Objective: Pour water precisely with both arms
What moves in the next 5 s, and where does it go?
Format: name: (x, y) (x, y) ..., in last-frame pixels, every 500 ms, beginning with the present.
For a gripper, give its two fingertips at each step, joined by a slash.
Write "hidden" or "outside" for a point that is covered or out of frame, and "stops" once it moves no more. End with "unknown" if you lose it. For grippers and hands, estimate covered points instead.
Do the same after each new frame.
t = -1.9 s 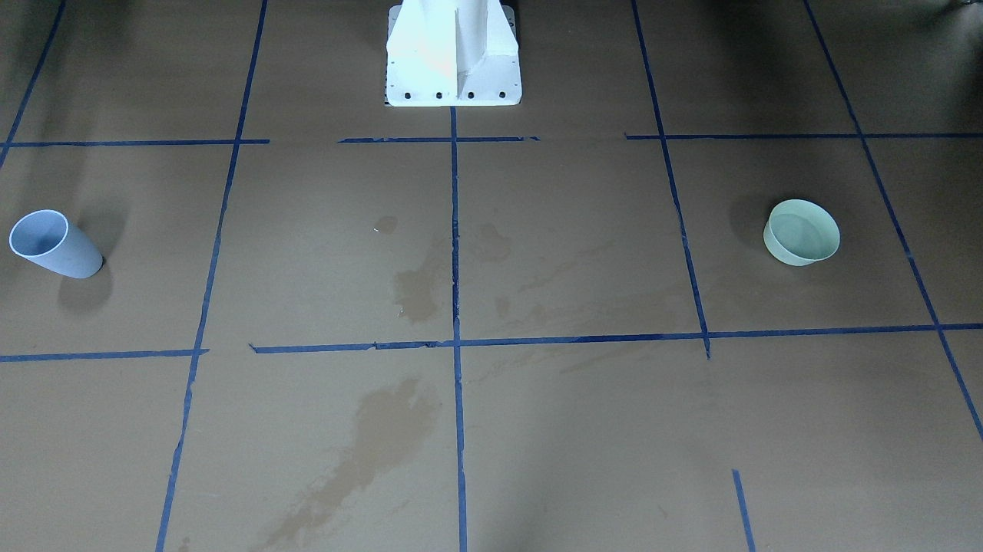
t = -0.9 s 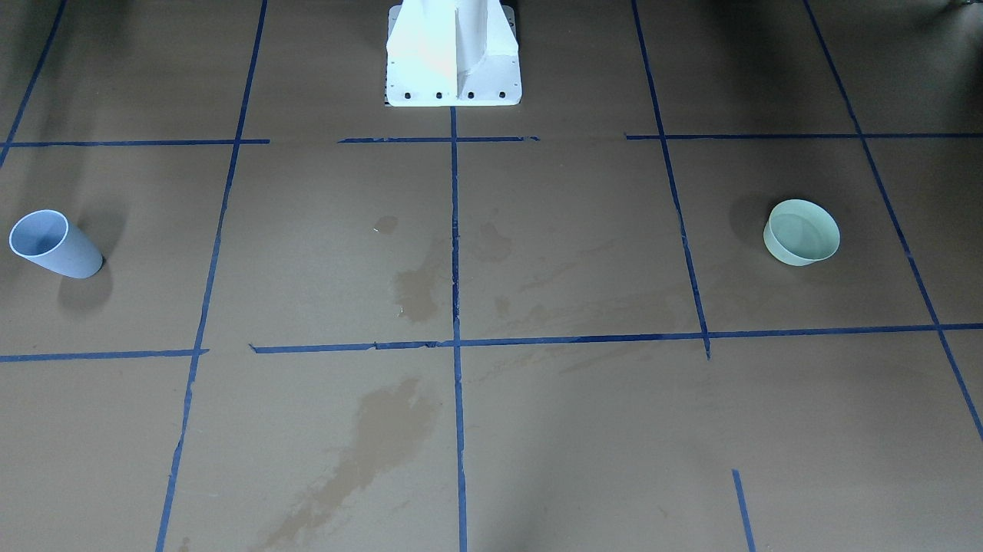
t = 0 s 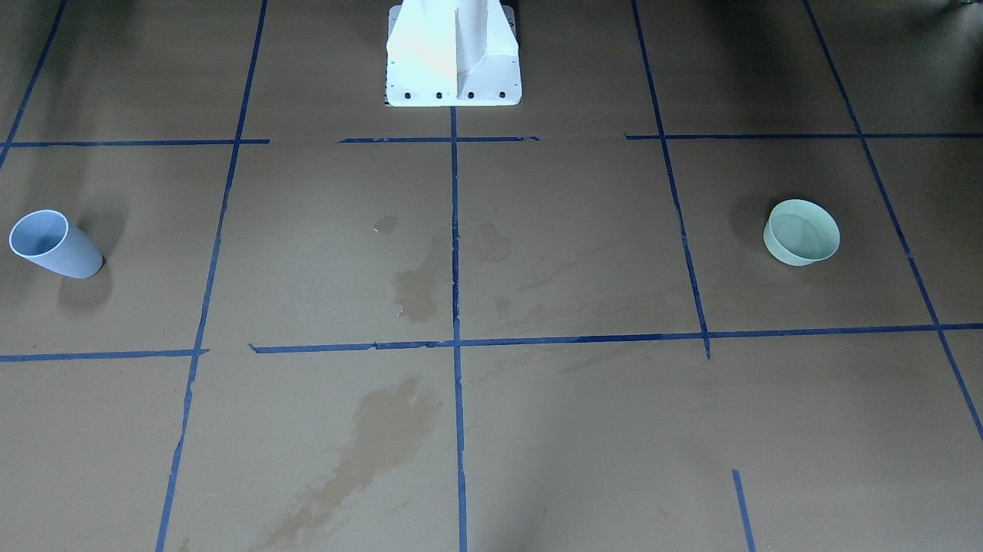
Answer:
pale green bowl: (802, 232) (802, 232) (802, 232) (802, 232) (802, 232) (802, 232) (802, 232) (788, 234) (763, 236) (670, 233) (577, 230)
robot's left gripper: outside/(979, 100) outside/(964, 104) outside/(937, 127) (960, 172)/(910, 169) (894, 206)/(849, 207) (861, 214)/(819, 215) (841, 222)/(815, 223) (823, 229)/(818, 229) (795, 233)/(794, 233) (702, 230)/(701, 230) (594, 215)/(593, 215)

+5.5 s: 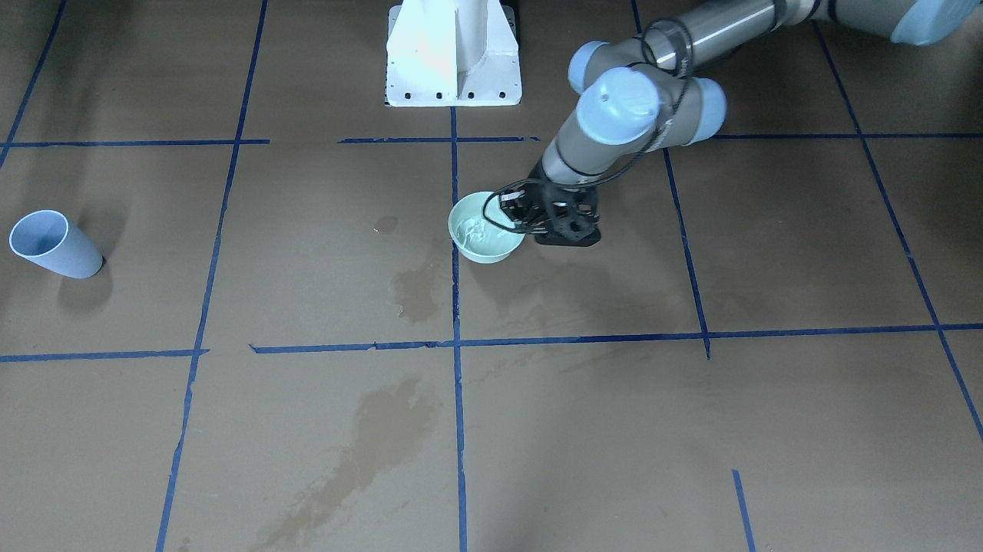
pale green bowl: (487, 227) (459, 243) stops
robot's left gripper: (518, 227)/(516, 227) (492, 241)/(490, 241) (488, 246)/(486, 246) (497, 244)/(470, 243) (538, 242)/(488, 238) (596, 222)/(546, 218) (624, 216)/(575, 215) (642, 214)/(592, 214) stops
robot's right gripper: outside outside outside outside outside outside (68, 176)/(7, 191) (77, 188)/(17, 199) (78, 199)/(18, 208) (81, 207)/(19, 214) (87, 215)/(25, 222)

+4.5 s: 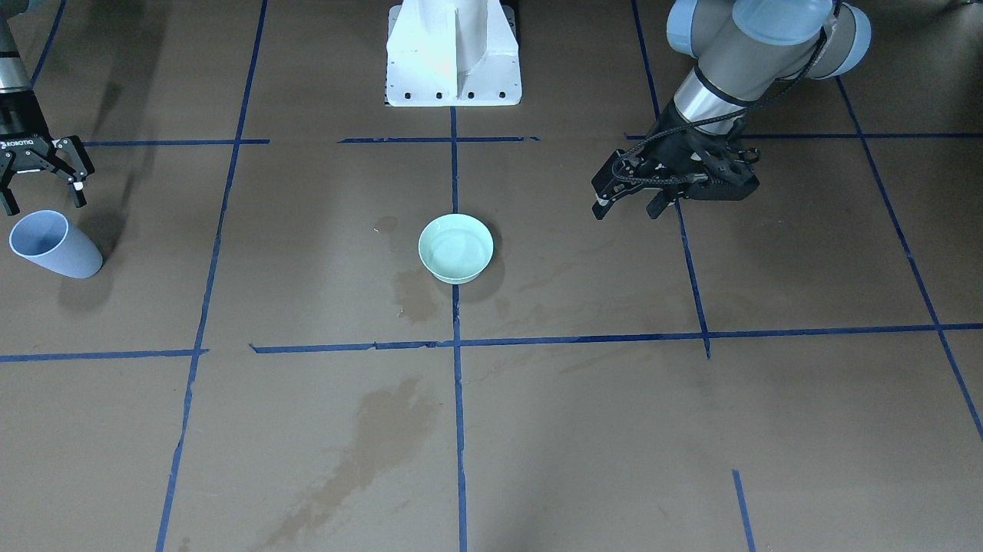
robot's right gripper: (81, 206)/(19, 213) (87, 215)/(25, 222) (90, 223)/(26, 229) (92, 233)/(31, 239) (95, 236)/(34, 241) (97, 240)/(36, 246) (102, 242)/(41, 248) (99, 242)/(38, 249) (96, 246)/(35, 252) (98, 250)/(37, 256) (95, 255)/(42, 261)

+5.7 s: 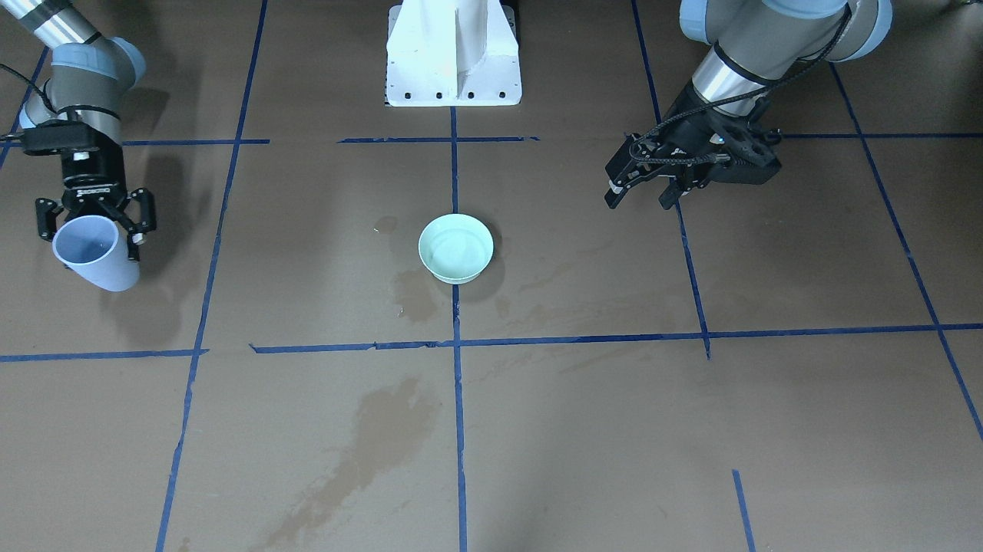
light blue cup: (95, 253) (190, 240) (286, 227) (362, 218) (385, 219) (394, 220) (392, 222) (390, 224) (388, 224) (393, 222) (401, 219)
robot's right gripper: (137, 262)/(80, 269) (234, 249)/(178, 261) (340, 235)/(289, 248) (389, 226)/(342, 233) (411, 227)/(370, 230) (413, 232)/(377, 232) (409, 234)/(380, 230) (403, 235)/(381, 230) stops

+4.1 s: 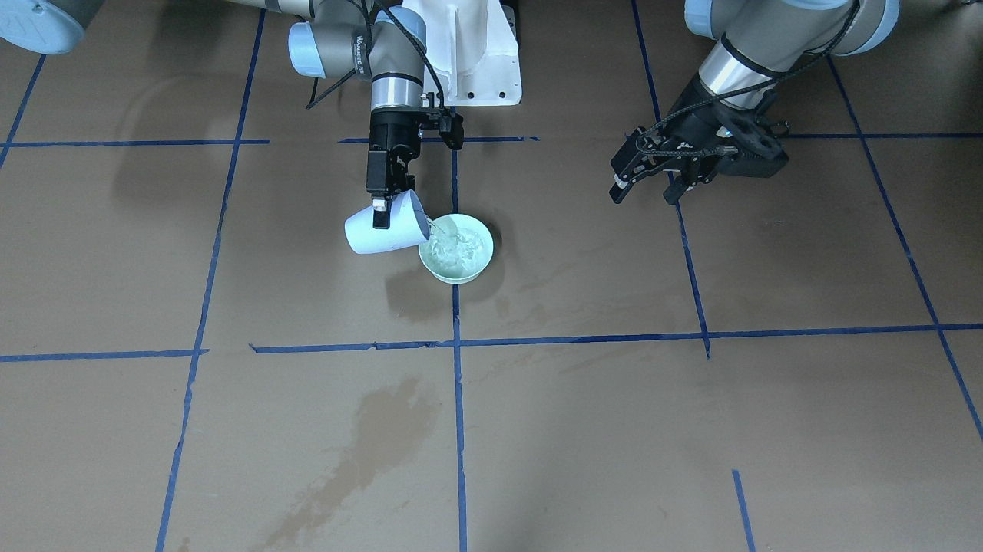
light blue cup: (387, 224) (395, 221) (403, 218) (408, 214) (405, 208) (384, 203) (290, 205) (197, 208) (99, 212) (69, 220) (59, 229)
robot's left gripper: (663, 202)/(613, 201) (664, 202)/(614, 201) (664, 202)/(614, 201) (662, 202)/(612, 201) (659, 205)/(609, 204) (656, 209)/(606, 209) (654, 212)/(604, 212) (653, 214)/(603, 215) (645, 214)/(596, 215) stops
robot's right gripper: (398, 236)/(385, 231) (395, 237)/(385, 231) (405, 235)/(385, 229) (434, 226)/(398, 225) (444, 218)/(399, 224) (415, 213)/(365, 224) (327, 218)/(274, 228) (237, 218)/(185, 229) (139, 219)/(87, 229) (83, 233)/(32, 240) (81, 246)/(30, 252)

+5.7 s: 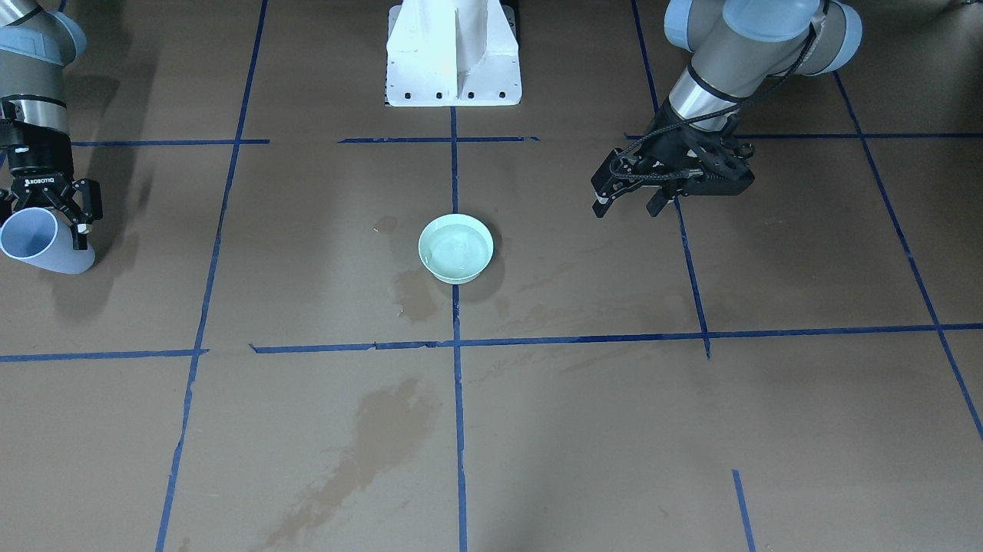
robot's left gripper: (646, 214)/(597, 214) (647, 213)/(598, 214) (648, 213)/(598, 214) (647, 213)/(597, 214) (647, 212)/(598, 213) (648, 212)/(599, 213) (632, 216)/(583, 219) (593, 212)/(545, 217) (540, 208)/(490, 216) (513, 225)/(465, 233) (509, 231)/(469, 238)
robot's right gripper: (82, 250)/(32, 255) (83, 250)/(32, 255) (86, 247)/(26, 253) (87, 244)/(28, 251) (81, 227)/(23, 237) (72, 205)/(14, 217) (66, 176)/(10, 191) (29, 170)/outside outside outside outside

